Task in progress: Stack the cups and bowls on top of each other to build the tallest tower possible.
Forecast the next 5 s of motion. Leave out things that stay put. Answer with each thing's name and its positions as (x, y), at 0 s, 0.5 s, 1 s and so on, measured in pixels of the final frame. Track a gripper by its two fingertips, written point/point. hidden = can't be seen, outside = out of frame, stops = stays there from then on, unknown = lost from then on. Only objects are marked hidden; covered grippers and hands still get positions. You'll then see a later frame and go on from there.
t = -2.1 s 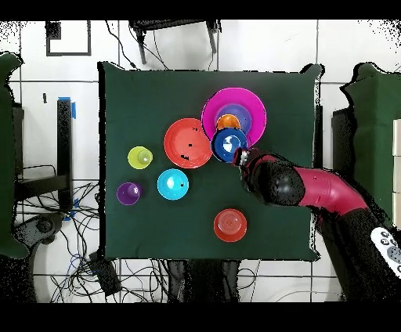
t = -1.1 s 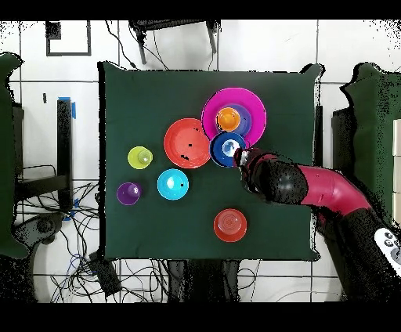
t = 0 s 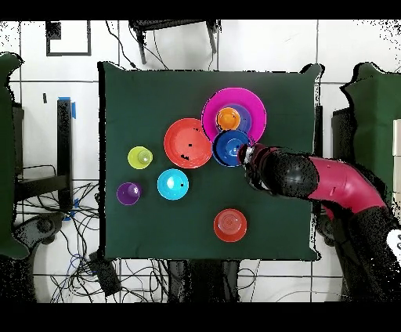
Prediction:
dark blue bowl: (231, 148) (232, 143) (230, 139) (227, 137) (225, 136) (223, 133) (223, 128) (225, 125) stops
gripper: (250, 149)/(250, 149) (250, 143)/(250, 143) (249, 141)/(249, 141) (245, 138)/(245, 138) (243, 138)/(243, 138) (242, 133)/(242, 133) (241, 129)/(241, 129) (243, 125)/(243, 125) stops

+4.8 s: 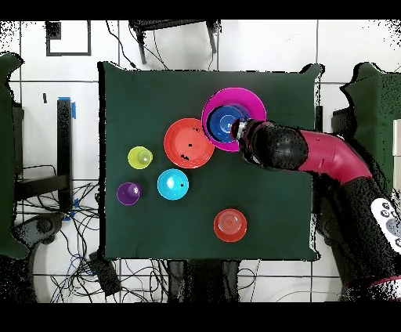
dark blue bowl: (225, 123) (226, 120) (225, 120) (225, 120) (227, 116) (230, 111) (232, 109) (231, 109) (227, 110) (223, 113) (219, 117)
gripper: (243, 125)/(243, 125) (244, 122)/(244, 122) (243, 121)/(243, 121) (243, 121)/(243, 121) (245, 118)/(245, 118) (251, 111)/(251, 111) (251, 110)/(251, 110) (250, 110)/(250, 110) (247, 110)/(247, 110) (240, 116)/(240, 116) (235, 120)/(235, 120)

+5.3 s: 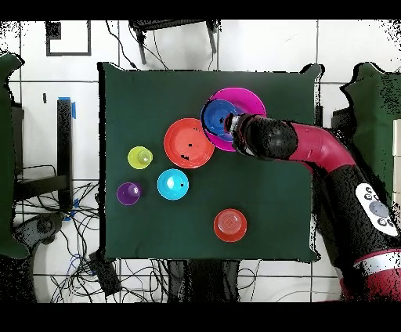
dark blue bowl: (219, 118) (223, 118) (229, 121) stops
gripper: (235, 120)/(235, 120) (239, 118)/(239, 118) (241, 105)/(253, 108) (242, 103)/(254, 106) (237, 112)/(250, 114) (226, 141)/(240, 144) (222, 150)/(237, 153) (213, 151)/(228, 154) (213, 158)/(227, 161) (212, 164)/(225, 166) (197, 165)/(211, 167)

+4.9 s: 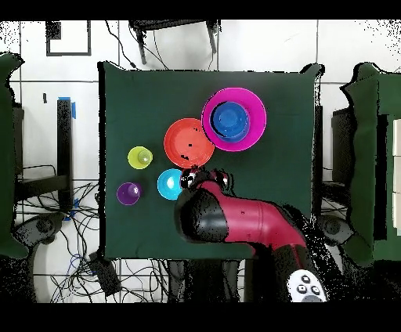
gripper: (197, 165)/(211, 167) (198, 170)/(211, 172) (201, 179)/(214, 182) (197, 184)/(210, 187) (195, 185)/(208, 189) (190, 186)/(203, 189) (190, 184)/(202, 188) (186, 181)/(198, 185) (178, 181)/(189, 185) (183, 176)/(195, 180) (192, 167)/(204, 173)

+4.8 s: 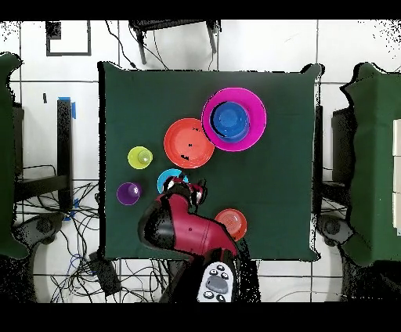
gripper: (188, 173)/(200, 178) (191, 164)/(202, 170) (181, 156)/(193, 161) (181, 141)/(193, 147) (180, 141)/(192, 147) (178, 137)/(190, 143) (169, 134)/(181, 140) (147, 135)/(159, 141) (155, 138)/(167, 145) (172, 141)/(183, 147) (178, 139)/(189, 146)

